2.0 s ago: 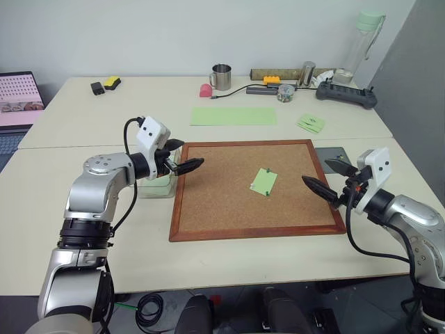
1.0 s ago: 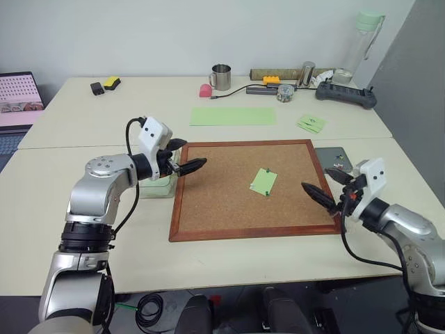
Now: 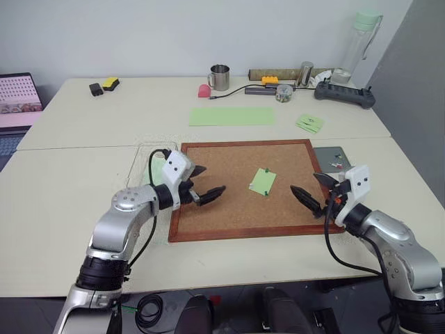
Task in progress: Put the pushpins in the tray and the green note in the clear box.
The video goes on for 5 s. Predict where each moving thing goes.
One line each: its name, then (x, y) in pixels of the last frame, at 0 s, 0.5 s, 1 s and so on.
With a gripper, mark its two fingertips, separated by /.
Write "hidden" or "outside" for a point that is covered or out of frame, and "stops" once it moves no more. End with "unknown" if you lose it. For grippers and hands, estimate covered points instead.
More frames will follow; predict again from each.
left gripper: (207, 168)/(226, 187) (217, 181)/(237, 201) (218, 181)/(237, 201) (224, 188)/(235, 199) (229, 194)/(234, 199) stops
right gripper: (290, 186)/(312, 174) (284, 186)/(307, 175) (281, 188)/(305, 176) (272, 180)/(294, 169) (260, 171)/(282, 161) (254, 169)/(272, 160) (259, 168)/(268, 163) (264, 167)/(266, 166) (289, 160)/(291, 158) (314, 153)/(317, 151) (325, 151)/(331, 147)

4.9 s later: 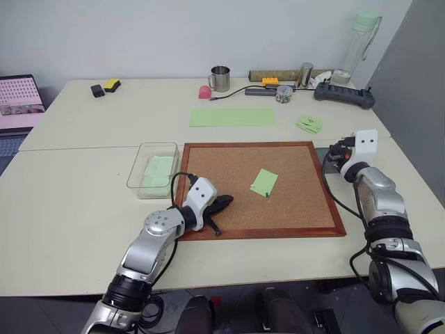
green pushpin: (267, 193) (267, 193) (267, 193) (267, 193) hidden hidden hidden hidden hidden (327, 166) (327, 166)
right gripper: (328, 149)/(332, 146) (312, 157)/(328, 151) (267, 194)/(282, 182) (254, 197)/(265, 185) (258, 185)/(266, 177) (266, 171)/(270, 166) (281, 148)/(283, 145) (328, 149)/(333, 147) (313, 156)/(329, 151) (261, 180)/(277, 165) (243, 188)/(257, 173)

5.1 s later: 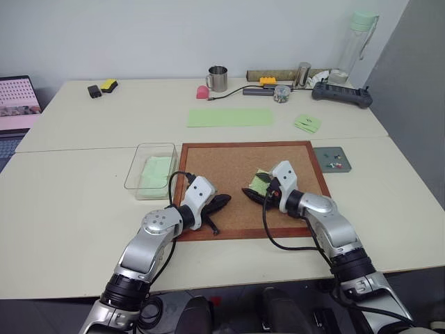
green note: (264, 182) (264, 182) (264, 174) (278, 156) (279, 137) (266, 134) (261, 142) (257, 146) (256, 153) (269, 165) (272, 170)
left gripper: (229, 196)/(232, 198) (229, 196)/(231, 198) (228, 195)/(230, 197) (234, 183)/(240, 187) (245, 156)/(260, 166) (248, 144)/(271, 157) (253, 141)/(268, 147) (255, 145)/(258, 145) (255, 152)/(257, 153) (269, 163)/(271, 164) (271, 168)/(273, 170)
right gripper: (241, 189)/(254, 174) (242, 185)/(245, 181) (245, 172)/(246, 170) (260, 147)/(262, 144) (270, 116)/(273, 113) (263, 107)/(266, 104) (257, 115)/(260, 112) (259, 116)/(261, 113) (283, 123)/(286, 120) (320, 138)/(323, 135) (321, 152)/(325, 150)

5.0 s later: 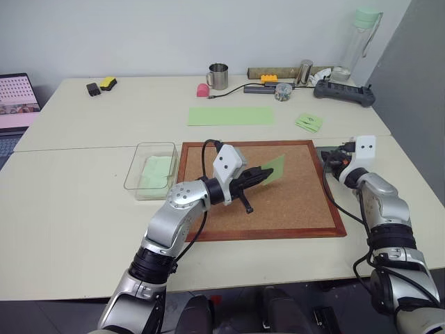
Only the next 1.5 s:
green note: (272, 170) (253, 162) (179, 130) (149, 148)
left gripper: (271, 168)/(273, 170) (252, 160)/(254, 161) (178, 130)/(181, 130) (148, 148)/(151, 148)
right gripper: (321, 152)/(325, 150) (311, 149)/(330, 145) (265, 154)/(283, 135) (245, 156)/(261, 134)

